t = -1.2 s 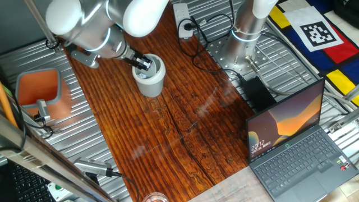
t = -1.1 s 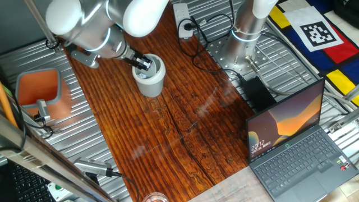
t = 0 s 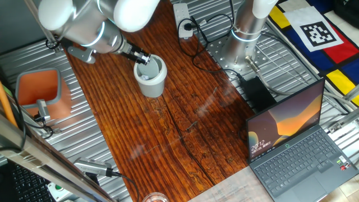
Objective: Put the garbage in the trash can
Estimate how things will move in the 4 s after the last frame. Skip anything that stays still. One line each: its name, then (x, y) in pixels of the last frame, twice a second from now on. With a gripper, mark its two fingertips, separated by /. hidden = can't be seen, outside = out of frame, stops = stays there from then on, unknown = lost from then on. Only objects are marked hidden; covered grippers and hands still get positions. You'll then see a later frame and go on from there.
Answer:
gripper: (148, 61)/(148, 61) (151, 58)/(151, 58) (151, 59)/(151, 59) (150, 62)/(150, 62) (144, 67)/(144, 67) (143, 74)/(143, 74) (145, 74)/(145, 74) (146, 76)/(146, 76) (146, 77)/(146, 77)

